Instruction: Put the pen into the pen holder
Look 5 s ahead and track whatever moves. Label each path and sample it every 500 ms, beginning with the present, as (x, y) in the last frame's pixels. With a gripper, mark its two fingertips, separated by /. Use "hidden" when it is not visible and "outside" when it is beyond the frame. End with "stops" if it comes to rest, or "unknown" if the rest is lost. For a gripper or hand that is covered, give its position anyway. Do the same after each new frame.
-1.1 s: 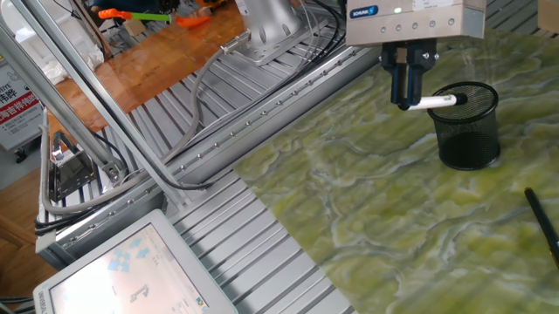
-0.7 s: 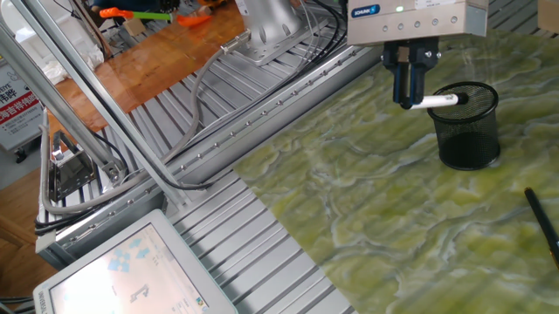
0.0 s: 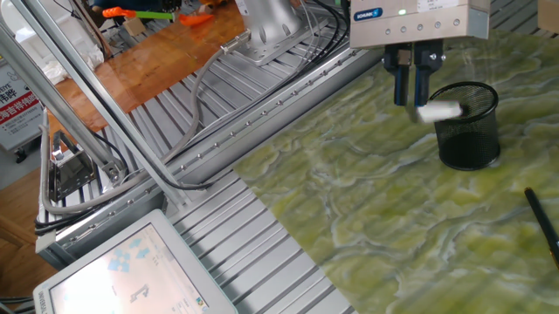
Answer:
white marker pen with black cap: (438, 111) (455, 117) stops
orange and green toy shovel: (159, 16) (160, 16) (161, 16) (163, 16) (163, 16) (161, 17) (153, 21) (144, 26) (136, 30) (134, 32) (135, 35)
right gripper: (400, 105)/(421, 106) (402, 105)/(423, 106) (405, 102)/(427, 106) (413, 102)/(433, 110) (415, 104)/(426, 108) (398, 99)/(415, 105) (399, 102)/(412, 107) (399, 105)/(409, 109) (398, 109)/(406, 111) (394, 108)/(402, 110) (393, 102)/(400, 105)
left gripper: (169, 13)/(173, 20) (170, 13)/(174, 20) (171, 13)/(175, 20) (172, 13)/(177, 20) (173, 14)/(177, 21) (170, 15)/(175, 22) (162, 18)/(167, 25) (152, 21)/(157, 29) (142, 25)/(148, 32) (139, 27)/(145, 34) (139, 30)/(145, 37)

